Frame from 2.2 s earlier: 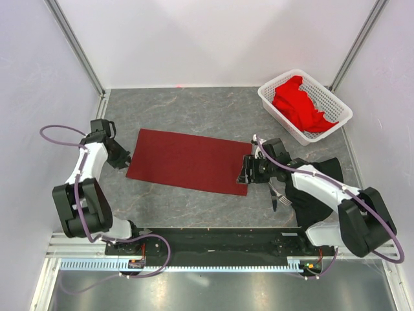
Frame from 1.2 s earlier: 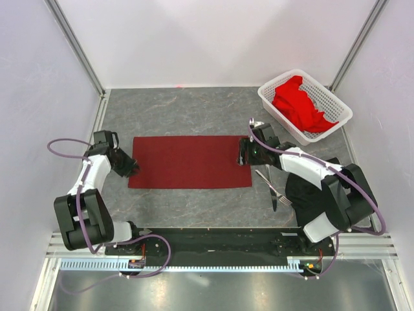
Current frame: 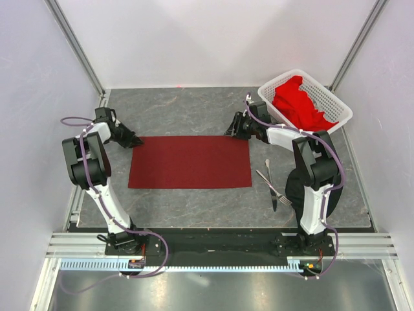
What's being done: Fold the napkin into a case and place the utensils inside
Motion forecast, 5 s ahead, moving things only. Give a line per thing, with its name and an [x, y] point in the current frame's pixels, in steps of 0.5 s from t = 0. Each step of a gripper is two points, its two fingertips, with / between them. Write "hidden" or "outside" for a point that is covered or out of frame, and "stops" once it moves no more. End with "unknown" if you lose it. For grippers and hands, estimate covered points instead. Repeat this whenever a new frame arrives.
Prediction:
robot's left gripper: [142, 143]/[143, 142] [140, 143]/[140, 142] [163, 136]/[164, 134] [180, 138]/[181, 137] [180, 136]/[181, 135] [182, 134]/[182, 133] [181, 135]/[181, 134] [167, 134]/[168, 132] [150, 136]/[151, 134] [144, 137]/[145, 135] [142, 138]/[144, 136]
robot's right gripper: [226, 134]/[231, 136] [233, 134]/[238, 135] [214, 134]/[224, 135] [199, 138]/[201, 138] [202, 136]/[204, 137] [199, 135]/[202, 136] [218, 130]/[220, 131] [228, 127]/[233, 128] [229, 132]/[232, 133] [236, 133]/[239, 134] [236, 131]/[239, 132]

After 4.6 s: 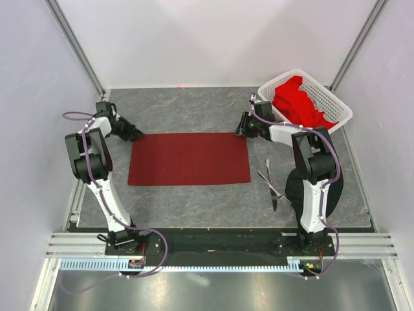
dark red napkin: [190, 159] [190, 159] [190, 159] [191, 159] [190, 158] [189, 157] [189, 157] [189, 157] [189, 156] [195, 156] [206, 155]
robot's left gripper: [143, 137]/[144, 135] [141, 137]/[142, 135] [134, 135]/[135, 134] [134, 130]/[135, 128] [140, 138]/[140, 137] [144, 130]/[146, 127] [177, 150]/[184, 145] [180, 151]/[187, 146] [179, 149]/[187, 145] [181, 154]/[189, 149] [189, 153]/[195, 148]
robot's right gripper: [236, 133]/[240, 134] [234, 129]/[238, 130] [236, 134]/[239, 134] [234, 128]/[238, 129] [227, 133]/[231, 134] [236, 141]/[251, 143] [238, 157]/[252, 157] [239, 159]/[249, 159] [240, 156]/[241, 156] [252, 157]/[252, 157] [261, 146]/[261, 146]

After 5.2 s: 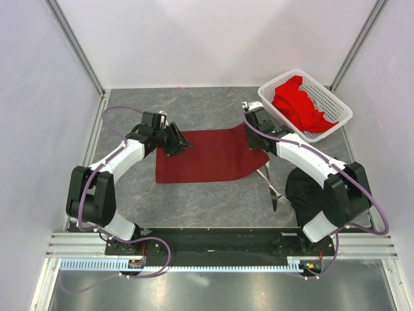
dark red napkin: [210, 155] [210, 153] [214, 152] [220, 153] [210, 155] [201, 155] [198, 155] stops
robot's left gripper: [185, 150]/[191, 145] [185, 154]/[190, 149] [213, 163]/[219, 160] [227, 167]/[232, 164] [185, 154]/[189, 150] [176, 166]/[179, 163] [174, 173]/[175, 171] [173, 177]/[175, 176] stops
robot's right gripper: [252, 142]/[252, 142] [233, 138]/[233, 138] [255, 131]/[255, 131] [260, 134]/[260, 134] [238, 138]/[238, 138] [208, 147]/[208, 147] [196, 147]/[196, 147] [190, 151]/[190, 151] [187, 151]/[187, 151] [185, 154]/[185, 154] [184, 155]/[184, 155]

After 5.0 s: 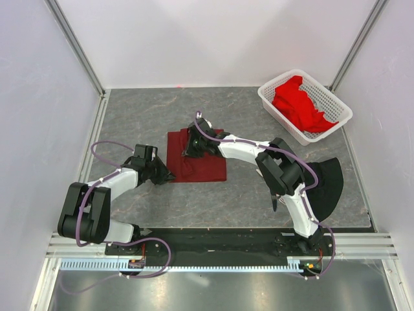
dark red napkin: [196, 155] [196, 155] [195, 155] [195, 155] [200, 157] [208, 160] stops
robot's left gripper: [173, 178]/[174, 176] [173, 178]/[174, 177] [171, 176]/[173, 173] [171, 160]/[175, 156] [177, 172]/[181, 169] [180, 170]/[188, 164] [171, 154]/[178, 149] [167, 150]/[173, 145] stops
robot's right gripper: [184, 155]/[184, 155] [181, 153]/[181, 153] [179, 156]/[181, 156] [182, 152]/[194, 153] [215, 170]/[221, 171] [230, 161]/[242, 161] [201, 174]/[214, 168] [189, 191]/[196, 184] [193, 192]/[200, 185] [192, 194]/[199, 186] [194, 192]/[197, 189]

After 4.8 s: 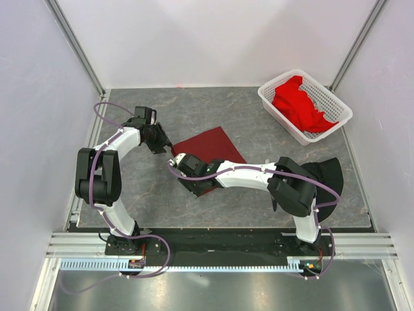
dark red napkin: [210, 161] [210, 161] [210, 161] [210, 161] [210, 161] [210, 161] [212, 164] [214, 169] [214, 169] [213, 170] [210, 173]
robot's left gripper: [166, 150]/[172, 146] [166, 150]/[172, 146] [166, 150]/[172, 146] [166, 150]/[172, 146] [165, 151]/[173, 146] [169, 148]/[176, 143] [173, 156]/[178, 153] [174, 191]/[181, 186] [184, 162]/[188, 160] [181, 185]/[184, 183] [187, 168]/[191, 166]
robot's right gripper: [193, 193]/[198, 188] [193, 193]/[198, 188] [193, 194]/[197, 190] [193, 190]/[194, 189] [194, 188]/[194, 188] [196, 182]/[196, 182] [202, 189]/[202, 189] [229, 179]/[245, 173] [235, 166]/[247, 165] [224, 150]/[236, 148] [226, 157]/[237, 155]

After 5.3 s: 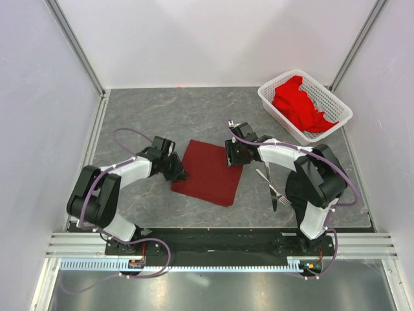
robot's left gripper: [185, 178]/[189, 176] [183, 182]/[191, 178] [179, 193]/[184, 191] [188, 189]/[189, 188] [182, 197]/[186, 195] [173, 164]/[175, 161] [173, 162]/[175, 160] [173, 152]/[175, 150] [173, 152]/[175, 150] [192, 173]/[195, 172] [195, 187]/[198, 185]
robot's right gripper: [227, 164]/[235, 163] [216, 150]/[228, 147] [233, 171]/[241, 171] [233, 180]/[234, 180] [232, 182]/[234, 182] [190, 187]/[192, 186] [187, 198]/[187, 198] [182, 195]/[182, 195] [187, 196]/[190, 195] [235, 168]/[241, 169] [238, 178]/[244, 178]

